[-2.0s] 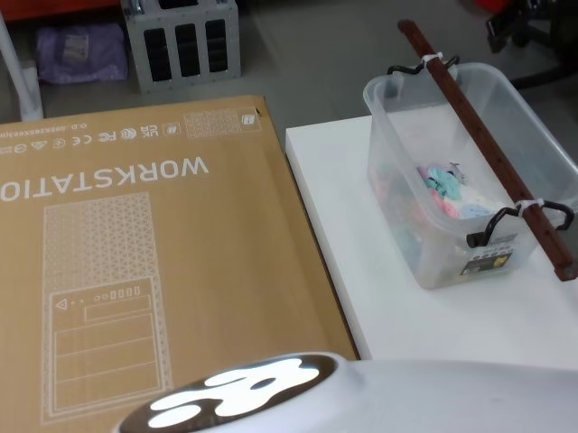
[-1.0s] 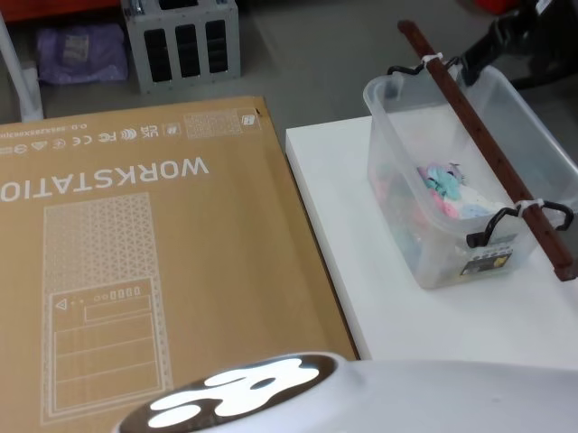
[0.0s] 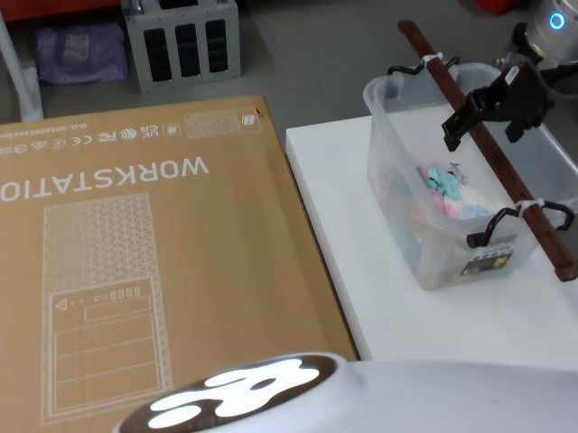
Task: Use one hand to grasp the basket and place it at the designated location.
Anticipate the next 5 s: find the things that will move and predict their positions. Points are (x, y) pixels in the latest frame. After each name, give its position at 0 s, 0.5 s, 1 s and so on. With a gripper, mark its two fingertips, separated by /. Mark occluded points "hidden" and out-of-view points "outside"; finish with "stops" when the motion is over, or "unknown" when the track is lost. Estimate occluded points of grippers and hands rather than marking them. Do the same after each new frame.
clear plastic basket with wooden handle: (468, 171) (468, 171) (468, 171) (468, 171) (468, 171) (469, 171) (473, 169) (474, 142) (473, 97) (458, 76) (422, 67)
black two-finger gripper: (452, 148)/(512, 139) (449, 155)/(508, 145) (443, 152)/(498, 141) (448, 152)/(493, 141) (452, 152)/(489, 141) (461, 149)/(482, 141) (467, 146)/(485, 140) (471, 116)/(487, 111) (472, 68)/(490, 63) (454, 42)/(472, 36) (414, 29)/(432, 22)

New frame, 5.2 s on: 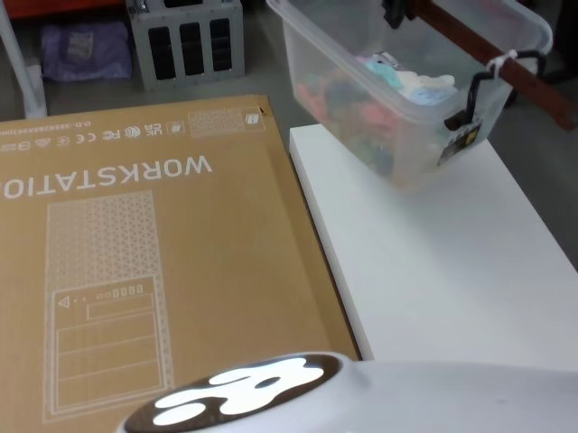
clear plastic basket with wooden handle: (403, 65) (328, 76) (269, 88) (230, 103) (196, 121) (174, 145) (153, 170) (148, 194) (153, 216) (158, 234) (164, 249)
black two-finger gripper: (394, 26)/(411, 18) (323, 37)/(338, 27) (267, 52)/(279, 40) (229, 71)/(238, 57) (194, 92)/(200, 76) (172, 119)/(177, 101) (150, 145)/(153, 127) (144, 171)/(147, 152) (150, 194)/(152, 174) (156, 211)/(157, 191) (162, 225)/(163, 206)

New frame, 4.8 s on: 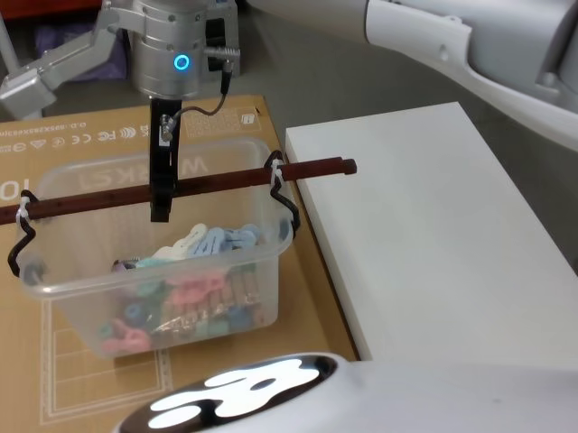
clear plastic basket with wooden handle: (163, 245) (166, 254) (164, 262) (164, 262) (165, 267) stops
black two-finger gripper: (160, 220)/(162, 201) (164, 232)/(165, 212) (169, 244)/(169, 225) (170, 245)/(170, 226) (170, 254)/(170, 219) (171, 261)/(171, 209) (175, 260)/(174, 207) (177, 252)/(175, 199) (170, 226)/(166, 174) (162, 198)/(155, 146) (162, 198)/(155, 145)

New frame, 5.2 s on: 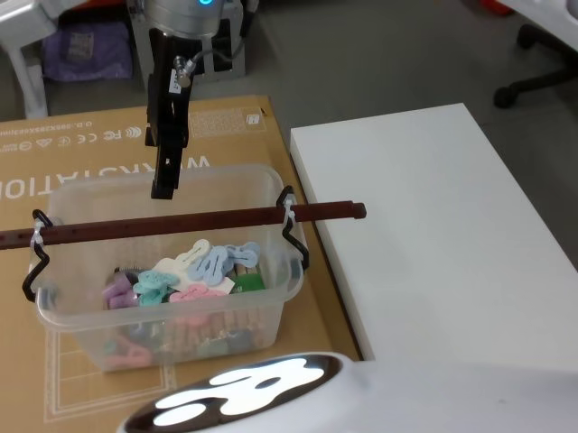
black two-finger gripper: (163, 198)/(155, 145) (163, 210)/(156, 158) (163, 225)/(157, 174) (168, 241)/(163, 192) (171, 250)/(165, 202) (171, 258)/(165, 211) (172, 266)/(167, 218) (174, 271)/(169, 223) (175, 273)/(171, 225) (174, 269)/(171, 227) (172, 259)/(171, 235)

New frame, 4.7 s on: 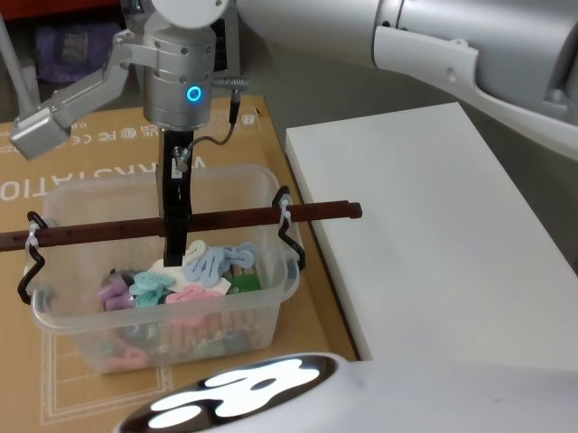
clear plastic basket with wooden handle: (165, 267) (167, 274) (168, 272) (164, 236) (158, 199) (160, 162) (180, 138) (218, 118) (276, 111) (327, 114) (367, 117)
black two-finger gripper: (172, 265)/(171, 230) (172, 255)/(172, 239) (173, 253)/(173, 236) (170, 218)/(171, 201) (164, 181)/(167, 164) (167, 145)/(172, 129) (186, 121)/(193, 105) (222, 100)/(231, 84) (279, 88)/(291, 73) (326, 92)/(340, 78) (362, 97)/(377, 84)

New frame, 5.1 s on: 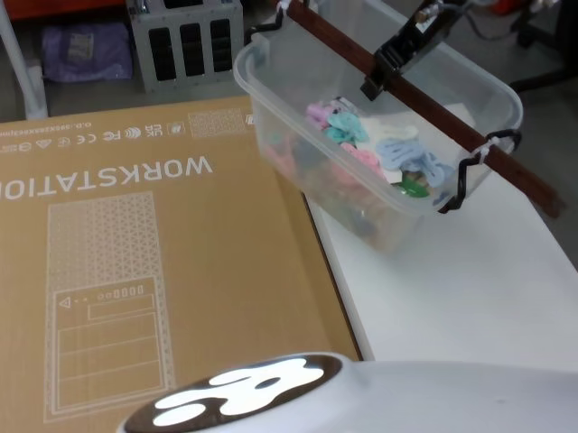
clear plastic basket with wooden handle: (375, 118) (403, 123) (437, 133) (465, 148) (480, 166) (490, 182) (494, 182) (490, 190) (480, 190) (473, 187) (473, 187)
black two-finger gripper: (368, 97)/(384, 85) (396, 102)/(412, 90) (431, 110)/(448, 100) (462, 124)/(480, 114) (477, 144)/(496, 134) (487, 161)/(506, 151) (489, 161)/(508, 151) (484, 165)/(503, 155) (473, 161)/(491, 152) (465, 159)/(487, 149) (460, 162)/(495, 147)

